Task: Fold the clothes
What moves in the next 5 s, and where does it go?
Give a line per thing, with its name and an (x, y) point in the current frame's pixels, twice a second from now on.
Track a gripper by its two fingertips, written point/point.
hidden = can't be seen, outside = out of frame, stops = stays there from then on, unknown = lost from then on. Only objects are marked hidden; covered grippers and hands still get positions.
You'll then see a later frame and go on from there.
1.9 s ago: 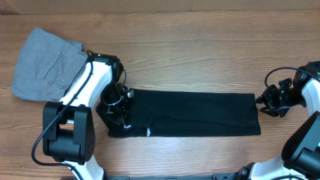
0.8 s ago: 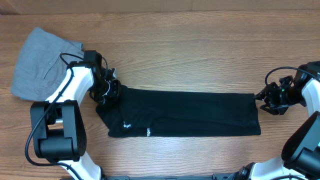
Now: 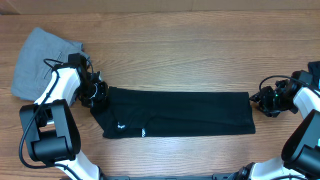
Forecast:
black garment: (174, 113) (174, 113) (172, 112) (172, 112) (172, 112) (174, 103) (174, 93) stops
robot's left gripper: (108, 103)/(108, 103) (107, 102)/(107, 102) (100, 104)/(106, 101) (105, 92)/(113, 90) (116, 115)/(116, 115) (116, 103)/(116, 103) (119, 85)/(121, 84) (93, 72)/(101, 68) (94, 67)/(105, 64) stops
robot's right gripper: (249, 99)/(255, 107) (245, 98)/(245, 98) (242, 96)/(247, 101) (251, 85)/(252, 86) (236, 100)/(236, 100) (233, 98)/(233, 98) (236, 83)/(237, 84) (261, 70)/(265, 76) (255, 85)/(265, 93) (236, 87)/(242, 92) (240, 94)/(241, 95)

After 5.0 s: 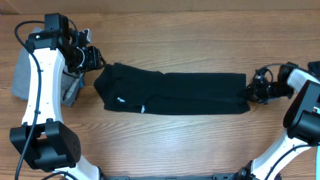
black garment: (172, 92) (185, 89) (185, 89) (186, 89) (186, 89) (185, 89) (181, 89) (177, 90) (171, 90) stops
robot's right gripper: (239, 95)/(239, 95) (254, 85)/(254, 85) (255, 85)/(255, 85) (256, 80)/(266, 86) (259, 86)/(265, 92) (252, 89)/(252, 89) (253, 86)/(253, 87) (228, 89)/(229, 89) (208, 93)/(208, 93) (206, 88)/(213, 90) (225, 79)/(225, 80)

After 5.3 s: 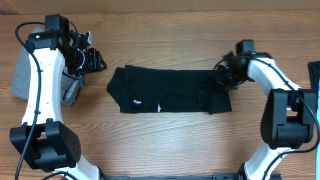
black garment: (170, 90) (170, 90) (170, 90) (170, 90) (170, 90) (170, 90) (172, 90) (182, 89) (176, 88) (171, 89) (170, 89)
robot's right gripper: (210, 83)/(210, 83) (204, 82)/(206, 83) (196, 91)/(204, 92) (196, 89)/(205, 90) (234, 71)/(248, 77) (222, 86)/(232, 92) (218, 94)/(219, 94) (232, 83)/(233, 84) (211, 84)/(211, 84) (184, 85)/(191, 85) (192, 84)/(200, 85)

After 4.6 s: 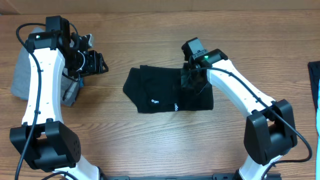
robot's left gripper: (94, 73)/(107, 69) (94, 72)/(107, 69) (94, 72)/(107, 69) (94, 72)/(107, 69) (94, 72)/(107, 69) (94, 72)/(107, 69) (100, 72)/(115, 70) (115, 88)/(133, 85) (116, 90)/(134, 87) (127, 87)/(140, 82) (141, 92)/(151, 89)
robot's right gripper: (184, 87)/(192, 87) (191, 84)/(204, 85) (170, 98)/(170, 98) (184, 79)/(185, 79) (180, 106)/(180, 106) (184, 67)/(184, 67) (177, 79)/(177, 79) (190, 79)/(190, 79) (191, 90)/(192, 90) stops

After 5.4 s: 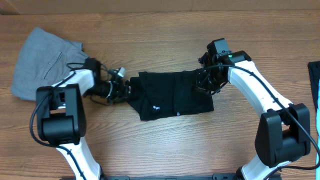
black garment: (171, 94) (171, 94) (172, 94) (175, 95) (160, 98) (155, 95) (161, 94) (165, 95) (165, 94) (169, 95) (170, 96)
robot's left gripper: (130, 99)/(138, 94) (126, 100)/(135, 95) (140, 96)/(149, 93) (146, 98)/(151, 96) (135, 105)/(136, 105) (129, 79)/(130, 79) (160, 89)/(171, 92) (157, 90)/(170, 92) (136, 81)/(153, 82) (136, 80)/(154, 81) (138, 85)/(156, 87)
robot's right gripper: (192, 90)/(193, 90) (197, 97)/(197, 97) (197, 101)/(197, 101) (197, 101)/(197, 101) (198, 105)/(198, 105) (198, 102)/(198, 102) (198, 100)/(198, 101) (201, 101)/(203, 102) (183, 100)/(188, 101) (193, 106)/(193, 106) (202, 101)/(205, 102)

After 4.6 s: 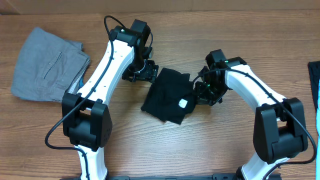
robot's left gripper: (136, 80)/(154, 81) (141, 88)/(157, 89) (171, 86)/(171, 86) (163, 79)/(164, 79) (164, 89)/(164, 89) (173, 93)/(173, 93) (173, 93)/(173, 93) (172, 94)/(172, 94) (172, 94)/(172, 94) (164, 85)/(170, 86) (156, 79)/(162, 80)
robot's right gripper: (195, 104)/(196, 104) (200, 97)/(203, 98) (194, 91)/(198, 92) (190, 94)/(196, 95) (184, 94)/(187, 95) (187, 100)/(190, 101) (177, 109)/(184, 108) (178, 112)/(184, 111) (183, 118)/(183, 118) (188, 119)/(193, 119) (189, 90)/(198, 91)

